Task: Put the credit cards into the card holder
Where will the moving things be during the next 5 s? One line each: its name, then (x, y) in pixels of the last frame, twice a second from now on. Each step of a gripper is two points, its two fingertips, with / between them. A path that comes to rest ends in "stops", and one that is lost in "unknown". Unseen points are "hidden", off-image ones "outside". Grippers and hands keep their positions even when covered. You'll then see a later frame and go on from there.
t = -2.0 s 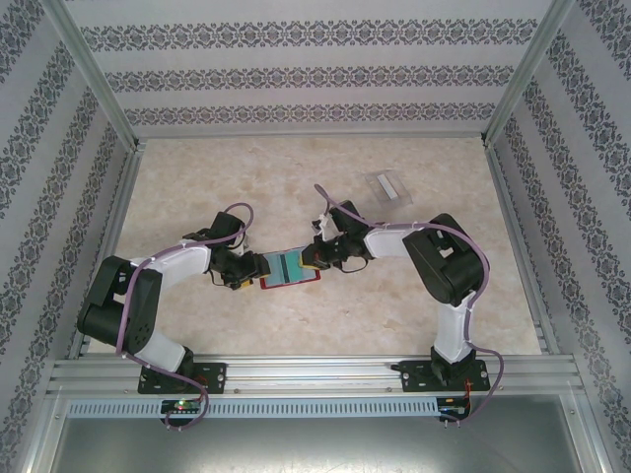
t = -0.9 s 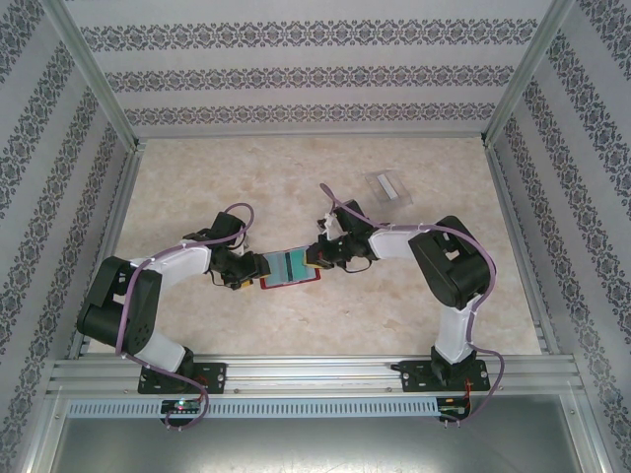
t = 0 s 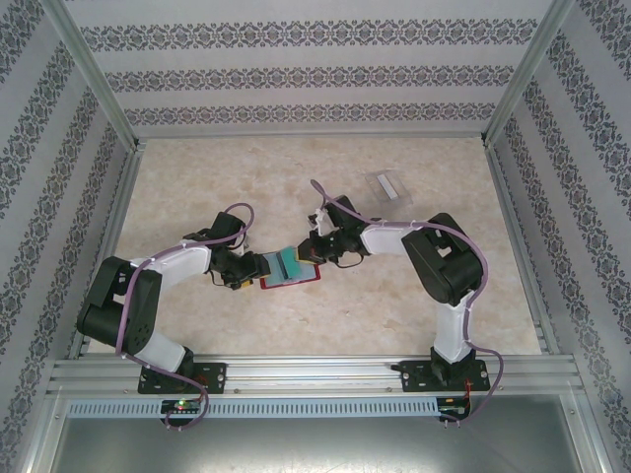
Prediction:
teal credit card: (289, 263) (276, 269) stops
robot's right gripper: (296, 259)/(297, 259) (284, 268)/(284, 268) (278, 269)/(279, 270) (272, 270)/(272, 270) (281, 264)/(288, 266) (291, 272)/(306, 274) (296, 273)/(311, 274) (296, 274)/(315, 274) (295, 276)/(311, 275) (293, 274)/(303, 273) (291, 275)/(305, 275)

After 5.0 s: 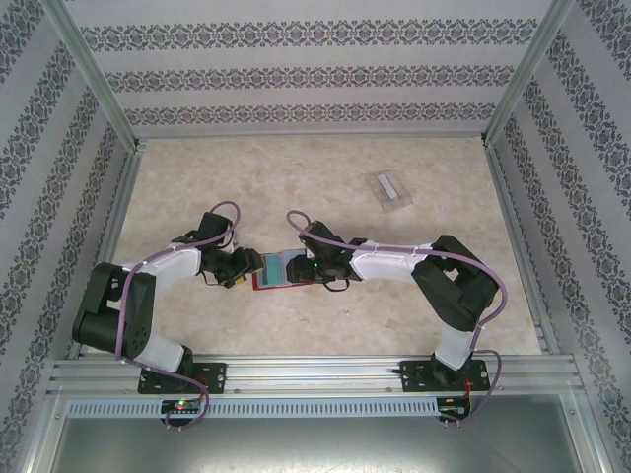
robot's left gripper: (246, 278)/(261, 268) (246, 279)/(261, 269) (248, 279)/(261, 270) (247, 279)/(262, 269) (240, 275)/(257, 262) (242, 255)/(259, 240) (248, 266)/(267, 255) (246, 267)/(264, 257) (244, 268)/(263, 258) (234, 269)/(258, 258) (226, 269)/(252, 257)
robot's right gripper: (291, 275)/(305, 275) (283, 273)/(296, 274) (274, 271)/(286, 273) (270, 269)/(282, 271) (268, 270)/(284, 272) (266, 271)/(284, 271) (266, 271)/(284, 271) (296, 238)/(316, 237) (377, 188)/(412, 188) (380, 191)/(412, 183) (388, 186)/(419, 177)

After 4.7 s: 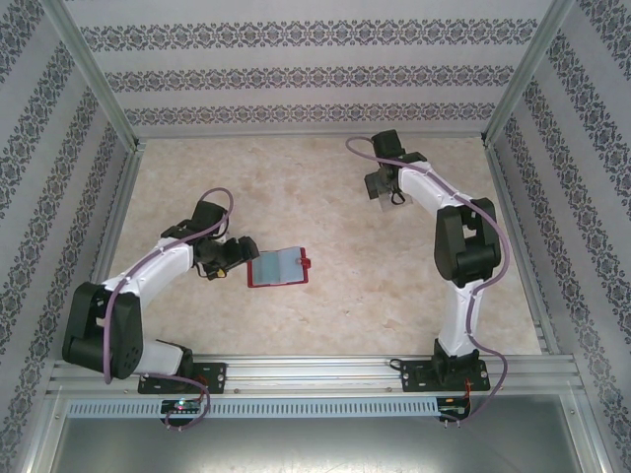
clear plastic card stand: (388, 190) (392, 189) (395, 188) (397, 187) (398, 187) (400, 187) (401, 187) (403, 187) (405, 186) stops
robot's right gripper: (380, 188)/(412, 180) (391, 186)/(419, 177) (399, 183)/(416, 178) (403, 183)/(413, 179) (399, 183)/(415, 178) (397, 182)/(418, 176) (399, 183)/(423, 177) (391, 185)/(418, 179) (398, 186)/(424, 180) (407, 184)/(433, 176) (414, 180)/(434, 172)

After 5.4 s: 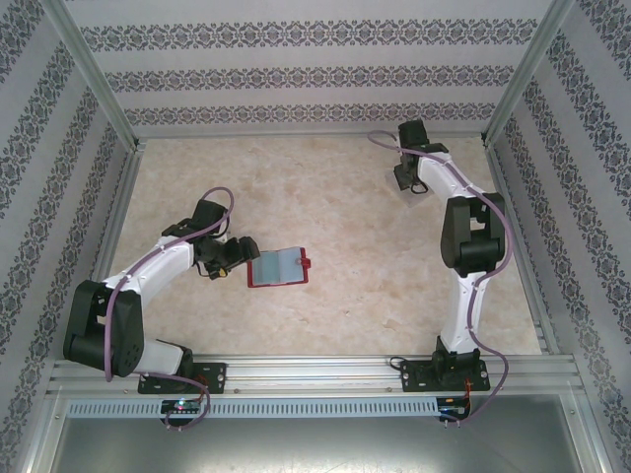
clear plastic card stand: (408, 185) (408, 185) (408, 186) (401, 189) (394, 193) (389, 195) (394, 195) (399, 194) (403, 194) (407, 192) (409, 192)
robot's right gripper: (410, 180)/(431, 172) (406, 171)/(427, 174) (397, 179)/(419, 184) (383, 181)/(403, 190) (373, 182)/(393, 192) (379, 180)/(406, 180) (382, 193)/(409, 190) (389, 191)/(414, 182) (395, 190)/(415, 183) (399, 188)/(415, 185) (403, 185)/(418, 181)

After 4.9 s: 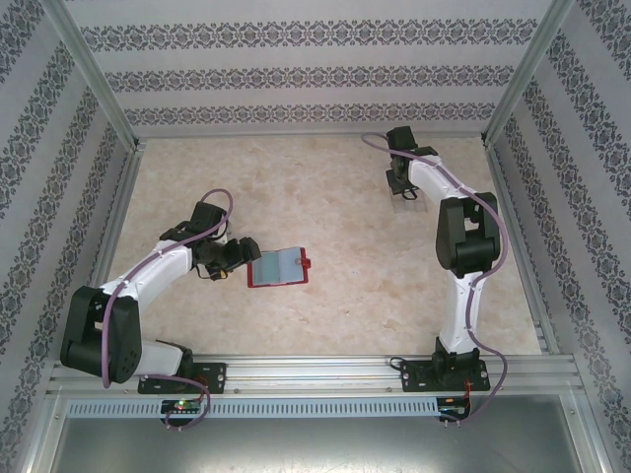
clear plastic card stand: (408, 192) (413, 191) (416, 191) (418, 191) (420, 191) (423, 191) stops
robot's right gripper: (402, 186)/(418, 182) (407, 182)/(420, 178) (412, 181)/(415, 180) (412, 182)/(420, 179) (416, 181)/(425, 177) (419, 180)/(425, 178) (421, 180)/(422, 179) (420, 178)/(421, 177) (420, 178)/(421, 178) (420, 183)/(427, 180) (419, 179)/(439, 179)

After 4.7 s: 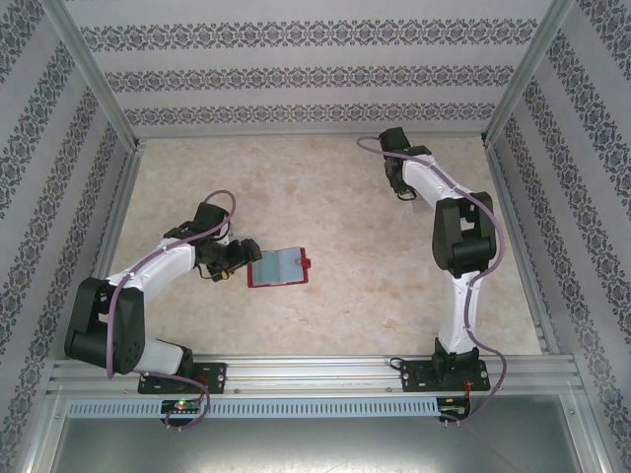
clear plastic card stand: (427, 191) (427, 191) (425, 192) (421, 192) (417, 192) (417, 192) (417, 192) (417, 192) (417, 192) (414, 192) (411, 191)
robot's right gripper: (415, 185)/(424, 182) (426, 179)/(447, 183) (408, 184)/(430, 191) (404, 181)/(422, 189) (410, 184)/(420, 190) (409, 180)/(420, 186) (413, 183)/(425, 190) (418, 180)/(428, 188) (407, 175)/(422, 190) (404, 174)/(417, 188) (404, 175)/(414, 185)

